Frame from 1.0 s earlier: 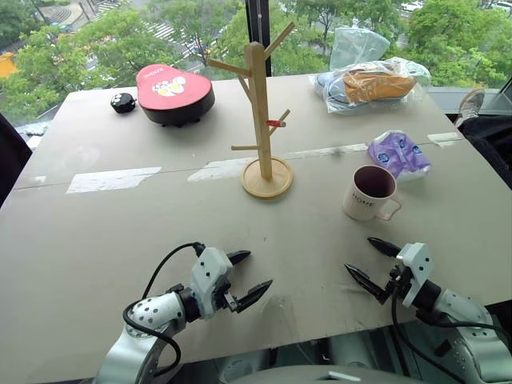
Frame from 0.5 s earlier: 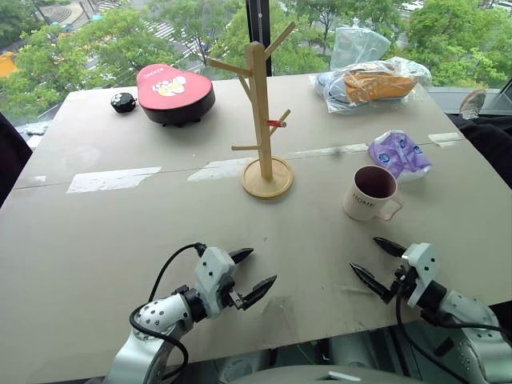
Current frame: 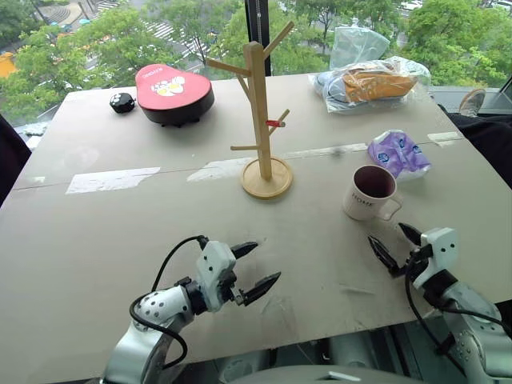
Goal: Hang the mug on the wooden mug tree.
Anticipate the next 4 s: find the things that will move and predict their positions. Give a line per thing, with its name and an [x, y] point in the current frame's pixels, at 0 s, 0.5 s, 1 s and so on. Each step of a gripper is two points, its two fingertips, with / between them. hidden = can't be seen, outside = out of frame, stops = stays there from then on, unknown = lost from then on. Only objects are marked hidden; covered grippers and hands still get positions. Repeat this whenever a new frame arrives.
pink HOME mug: [370, 194] [370, 194] [367, 204] [333, 168] [298, 147] [289, 149] [288, 146] [275, 152] [278, 152]
left gripper: [258, 243]/[281, 272] [287, 222]/[304, 260] [276, 214]/[296, 247] [245, 180]/[276, 198] [221, 172]/[254, 190] [221, 171]/[254, 188] [223, 170]/[256, 186] [227, 178]/[259, 195] [244, 212]/[272, 233]
right gripper: [398, 222]/[368, 235] [404, 205]/[380, 212] [388, 196]/[382, 203] [342, 137]/[341, 143] [301, 111]/[300, 120] [294, 102]/[288, 120] [294, 86]/[283, 130] [325, 100]/[311, 135] [363, 200]/[350, 226]

